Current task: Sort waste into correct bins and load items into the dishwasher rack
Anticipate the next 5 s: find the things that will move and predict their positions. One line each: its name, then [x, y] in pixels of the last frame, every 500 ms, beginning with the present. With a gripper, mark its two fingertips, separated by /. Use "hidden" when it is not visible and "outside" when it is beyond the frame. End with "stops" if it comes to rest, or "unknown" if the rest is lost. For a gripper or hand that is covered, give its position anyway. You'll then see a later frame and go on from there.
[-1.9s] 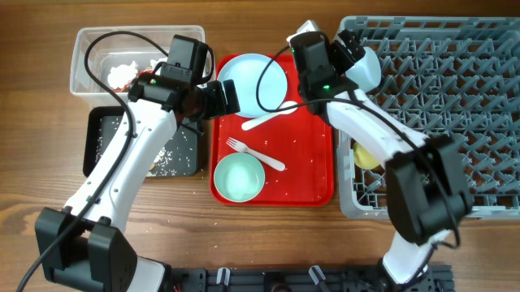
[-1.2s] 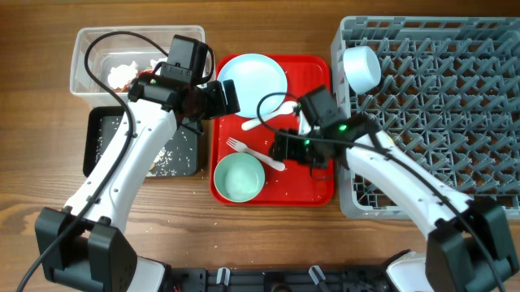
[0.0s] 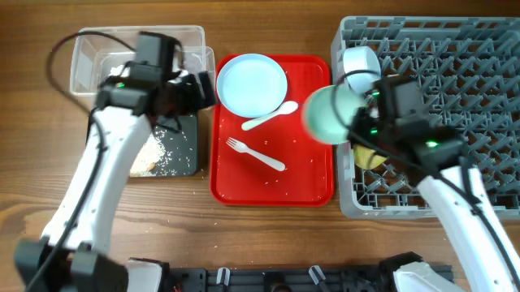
mint green bowl: [334, 114] hidden [422, 88] [409, 89] [402, 94] [391, 102] [379, 111] stops
robot's left gripper: [174, 106]/[213, 93] [131, 98]/[170, 78] stops
robot's right gripper: [365, 128]/[366, 128] [455, 92]/[456, 92] [444, 91]/[444, 91] [424, 88]/[425, 88] [424, 90]/[424, 90] [403, 98]/[406, 96] [364, 101]/[397, 88] [302, 103]/[345, 91] [295, 133]/[326, 128] [267, 104]/[286, 106] [282, 77]/[297, 83]

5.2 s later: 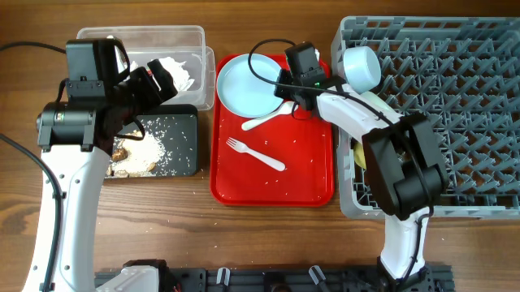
light blue plate: [252, 85] [253, 86] [259, 69] hidden [439, 36] [424, 51] [414, 62] stops
white plastic fork: [256, 154] [256, 154] [256, 154] [256, 154] [256, 154] [256, 154] [256, 154] [256, 154] [259, 156] [263, 158] [273, 152]
robot's right gripper: [282, 84]/[292, 87] [287, 90]/[287, 91] [299, 66]/[299, 66] [445, 20]/[445, 21] [482, 28]/[482, 28] [427, 38]/[459, 26] [382, 35]/[437, 25] [257, 114]/[288, 101] [255, 155]/[272, 144] [254, 158]/[256, 156] [273, 145]/[274, 145]

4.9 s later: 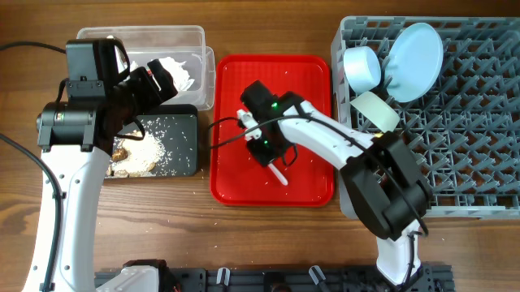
white plastic fork: [266, 160] [406, 128] [424, 145] [420, 151] stops
white plastic spoon: [272, 120] [272, 120] [272, 120] [272, 120] [272, 120] [272, 120] [276, 123] [306, 135] [388, 138] [414, 155] [414, 155]
robot's right gripper: [268, 159]/[269, 158] [433, 103]/[434, 104] [419, 136]/[441, 148] [357, 73]/[374, 79] [291, 101]/[306, 109] [285, 108]/[302, 116] [287, 109]/[294, 112] [287, 114]/[288, 114] [458, 85]/[459, 86] [452, 94]/[480, 119] [445, 81]/[492, 110]

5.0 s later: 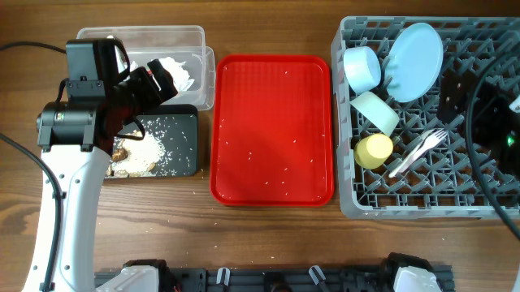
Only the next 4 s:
robot's left gripper: [131, 98]/[170, 78] [131, 98]/[170, 77] [130, 98]/[170, 77] [130, 98]/[170, 77] [130, 99]/[170, 79] [132, 120]/[175, 119] [141, 152]/[181, 153] stops
robot's right gripper: [445, 81]/[492, 110] [413, 89]/[473, 86] [360, 148]/[402, 141] stops

